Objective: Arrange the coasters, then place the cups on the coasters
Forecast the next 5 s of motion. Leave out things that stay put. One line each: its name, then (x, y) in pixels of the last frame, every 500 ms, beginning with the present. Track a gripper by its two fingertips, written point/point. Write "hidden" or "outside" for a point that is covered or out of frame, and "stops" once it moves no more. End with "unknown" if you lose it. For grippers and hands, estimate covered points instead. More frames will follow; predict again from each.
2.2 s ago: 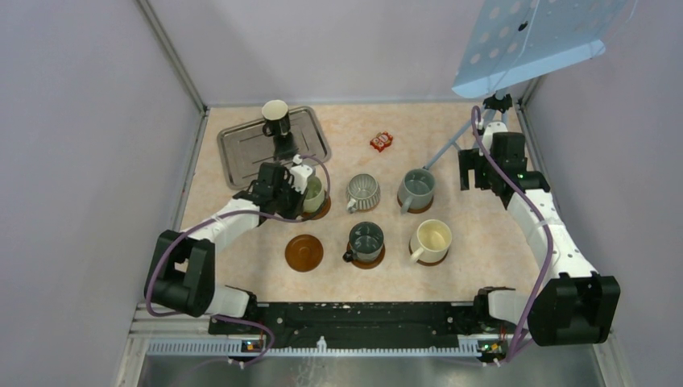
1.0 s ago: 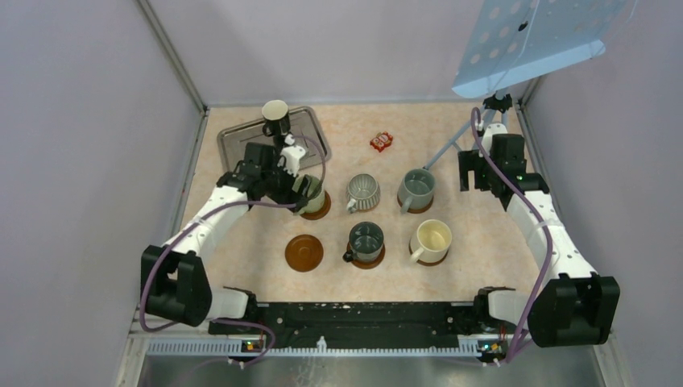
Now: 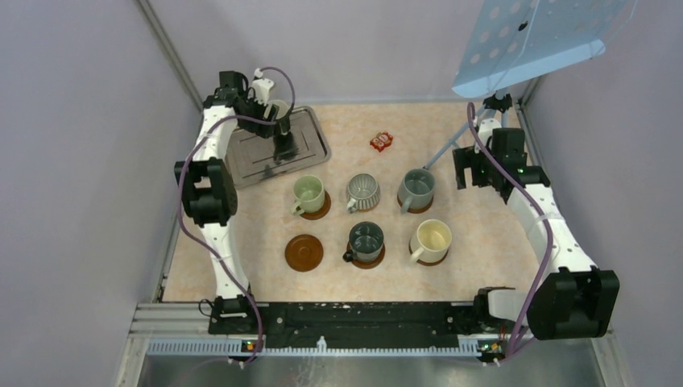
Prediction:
black mug with cream interior: (277, 118) (277, 118) (277, 116) (272, 119) (260, 124) (262, 156) (277, 199) (282, 206) (292, 223) (301, 244) (302, 242)
robot's left gripper: (252, 125)/(271, 134) (259, 130)/(272, 136) (268, 131)/(270, 132) (264, 134)/(267, 135) (244, 127)/(247, 128) (259, 177)/(262, 179) (272, 218)/(274, 220) (275, 220)/(277, 223) (278, 234)/(279, 238) (287, 246)/(286, 250) (287, 244)/(287, 247)

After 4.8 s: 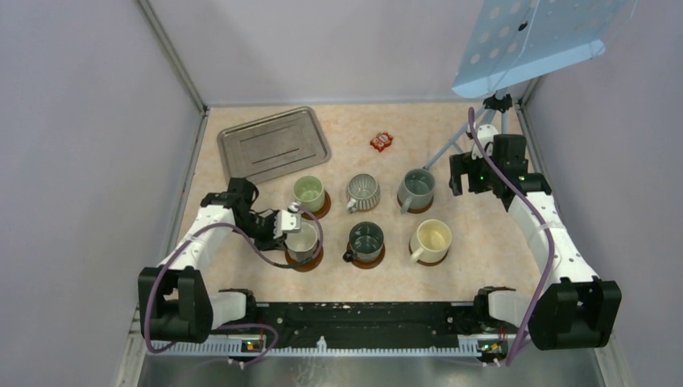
robot's left gripper: (287, 245)/(287, 248) (288, 241)/(287, 247) (287, 239)/(286, 257) (289, 242)/(288, 253) (289, 249)/(288, 259) (289, 250)/(289, 256) (292, 250)/(292, 254) (295, 251)/(295, 254) (292, 249)/(291, 263) (286, 241)/(284, 265) (272, 219)/(270, 237)

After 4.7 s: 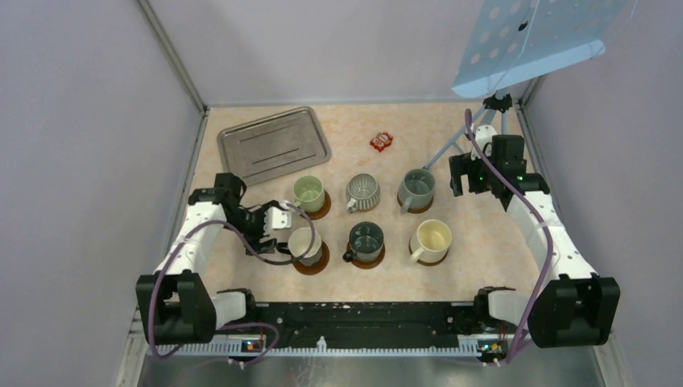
robot's left gripper: (276, 229)/(275, 252) (276, 222)/(276, 231) (282, 235)/(282, 241) (283, 235)/(282, 245) (283, 237)/(281, 251) (284, 239)/(283, 255) (285, 240)/(284, 257) (280, 226)/(281, 241) (262, 173)/(272, 184) (257, 172)/(268, 183) (260, 179)/(261, 180)

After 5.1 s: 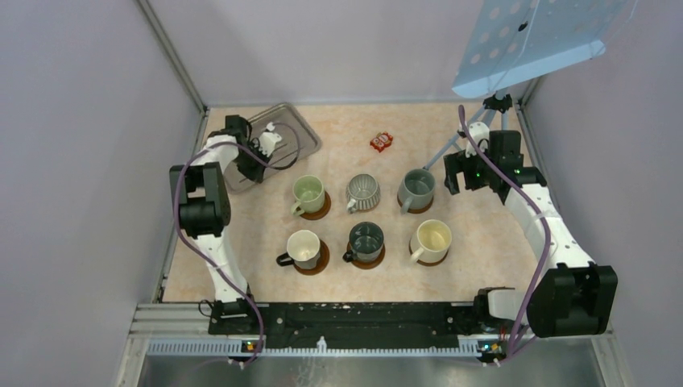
metal tray: (264, 148) (253, 179) (257, 197) (257, 197) (257, 197) (257, 197) (257, 197) (257, 197) (254, 203) (244, 217) (241, 227)
robot's left gripper: (260, 181)/(261, 181) (266, 215)/(266, 215) (265, 232)/(265, 232) (238, 178)/(258, 180) (218, 164)/(231, 169) (214, 169)/(225, 171) (220, 165)/(232, 167) (224, 173)/(231, 174) (220, 184)/(222, 184) (205, 204)/(207, 204) (201, 216)/(202, 216)

